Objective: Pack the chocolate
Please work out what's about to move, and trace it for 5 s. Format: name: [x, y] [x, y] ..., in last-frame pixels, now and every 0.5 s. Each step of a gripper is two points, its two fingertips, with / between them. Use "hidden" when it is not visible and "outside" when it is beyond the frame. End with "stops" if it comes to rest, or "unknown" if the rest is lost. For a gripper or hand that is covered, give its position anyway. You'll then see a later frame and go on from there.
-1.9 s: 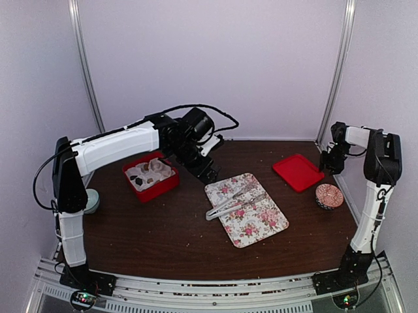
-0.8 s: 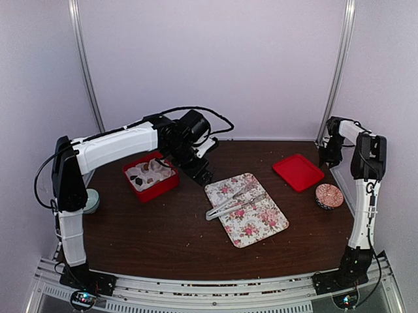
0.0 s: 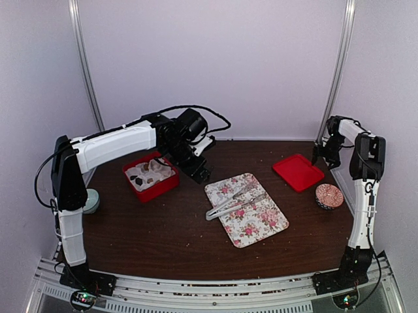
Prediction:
red square lid: [298, 172] [298, 172] [297, 172] [280, 167] stops
robot's left gripper: [188, 166]/[208, 180] [188, 166]/[208, 180] [188, 166]/[208, 180] [185, 166]/[205, 180] [183, 165]/[204, 179] [182, 165]/[203, 178] [180, 164]/[200, 178] [175, 163]/[195, 179] [173, 164]/[192, 180] [171, 163]/[190, 179] [166, 161]/[186, 175]
robot's right gripper: [313, 165]/[328, 169] [314, 164]/[328, 173] [310, 168]/[322, 180] [293, 167]/[303, 177] [286, 174]/[297, 178] [283, 177]/[294, 178] [275, 180]/[287, 180] [270, 187]/[282, 187] [264, 175]/[277, 177] [260, 172]/[272, 173] [263, 178]/[268, 177]

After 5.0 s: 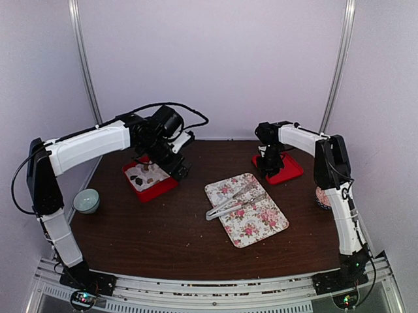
red square lid: [278, 166] [281, 169] [292, 138] [296, 127] [293, 122] [286, 117] [248, 101] [197, 69] [174, 50] [168, 53] [164, 53]
red chocolate box: [151, 177] [151, 177] [151, 177] [151, 177] [151, 180] [174, 193] stops
robot's left gripper: [167, 161]/[187, 176] [149, 156]/[169, 164] [127, 147]/[146, 147] [130, 145]/[147, 143] [135, 167]/[150, 163] [149, 187]/[164, 185] [146, 154]/[161, 151] [154, 129]/[160, 122] [157, 93]/[142, 87] [157, 82]/[139, 77] [151, 76]/[142, 74]
robot's right gripper: [263, 178]/[268, 177] [265, 179]/[265, 179] [275, 146]/[275, 146] [279, 134]/[279, 134] [277, 126]/[277, 126] [271, 118]/[271, 118] [242, 99]/[242, 99] [201, 55]/[201, 55] [192, 33]/[192, 33] [187, 37]/[187, 37] [190, 39]/[190, 39]

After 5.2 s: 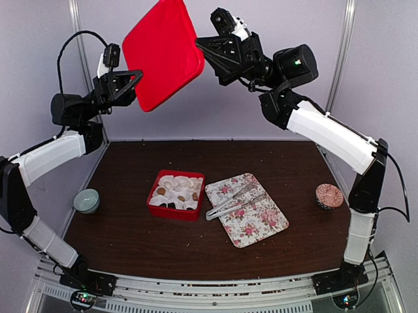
red square lid: [163, 53] [171, 58] [176, 78] [177, 95] [174, 110] [167, 127] [165, 147] [159, 173] [166, 183] [168, 183] [170, 182]
robot's left gripper: [148, 75]/[143, 74] [147, 76]/[143, 75] [150, 89]/[147, 88] [152, 104]/[151, 103] [149, 115]/[148, 115] [140, 131]/[142, 127] [121, 155]/[133, 148] [124, 176]/[137, 170] [134, 188]/[144, 183] [142, 189]/[152, 186] [144, 188]/[153, 185]
robot's right gripper: [195, 43]/[195, 43] [209, 51]/[201, 62] [206, 74]/[204, 90] [207, 77]/[208, 88] [202, 101]/[203, 105] [191, 114]/[191, 117] [181, 135]/[182, 137] [173, 161]/[174, 163] [178, 172]/[179, 174] [182, 173]/[182, 174] [185, 171]/[185, 173]

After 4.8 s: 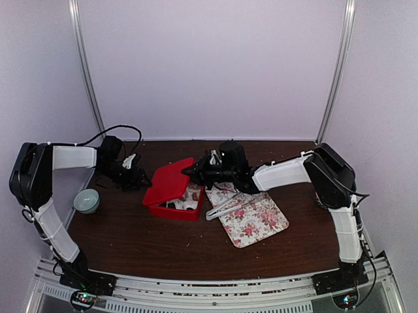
red square lid: [169, 182] [172, 182] [176, 188] stops
robot's left gripper: [141, 189]/[152, 185] [151, 188]/[159, 185] [154, 190]/[160, 188] [154, 190]/[161, 189] [154, 190]/[161, 188] [155, 188]/[161, 187] [149, 161]/[157, 163] [162, 163]/[166, 164] [168, 163]/[172, 164] [195, 157]/[197, 158] [196, 169]/[198, 169]
robot's right gripper: [183, 171]/[184, 172] [187, 171]/[188, 173] [199, 171]/[207, 182] [197, 174]/[211, 184] [202, 180]/[212, 185] [203, 178]/[210, 181] [204, 177]/[210, 180] stops

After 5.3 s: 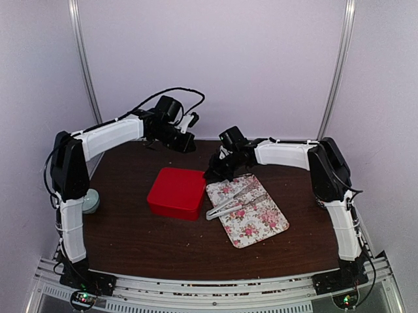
robot's left gripper: [194, 150]/[195, 151] [197, 171]/[198, 171] [194, 173]/[196, 174] [169, 144]/[174, 146] [165, 169]/[168, 170] [165, 168]/[169, 168] [156, 168]/[159, 170] [154, 194]/[158, 195] [146, 190]/[155, 192] [143, 210]/[156, 210] [146, 210]/[158, 207]
robot's right gripper: [206, 177]/[208, 178] [209, 176]/[209, 176] [213, 187]/[215, 188] [212, 167]/[216, 169] [198, 173]/[202, 175] [198, 173]/[202, 175] [192, 165]/[197, 167] [185, 201]/[189, 202] [196, 174]/[207, 178] [190, 157]/[205, 164] [185, 169]/[196, 175]

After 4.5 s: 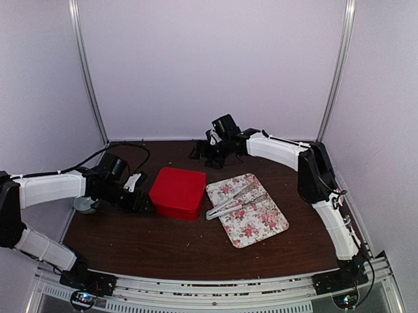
red square lid: [177, 189] [175, 191] [171, 197] [161, 204] [158, 207] [158, 207] [163, 207] [168, 205] [168, 204] stops
red chocolate box: [176, 195] [175, 196] [171, 202] [162, 209] [158, 212] [159, 213] [163, 212] [168, 211] stops
robot's left gripper: [143, 210]/[156, 210] [146, 210]/[158, 207] [142, 200]/[153, 195] [146, 185]/[156, 181] [147, 177]/[158, 174] [123, 205]/[137, 201] [131, 224]/[143, 218] [140, 210]/[151, 206] [146, 200]/[156, 197] [148, 203]/[158, 201] [128, 164]/[147, 161]
robot's right gripper: [190, 157]/[205, 164] [185, 169]/[196, 175] [186, 182]/[197, 187] [175, 199]/[187, 205] [179, 194]/[191, 199] [174, 171]/[187, 176] [175, 188]/[187, 192] [184, 198]/[194, 201] [184, 214]/[194, 217] [188, 209]/[201, 212] [207, 170]/[229, 176]

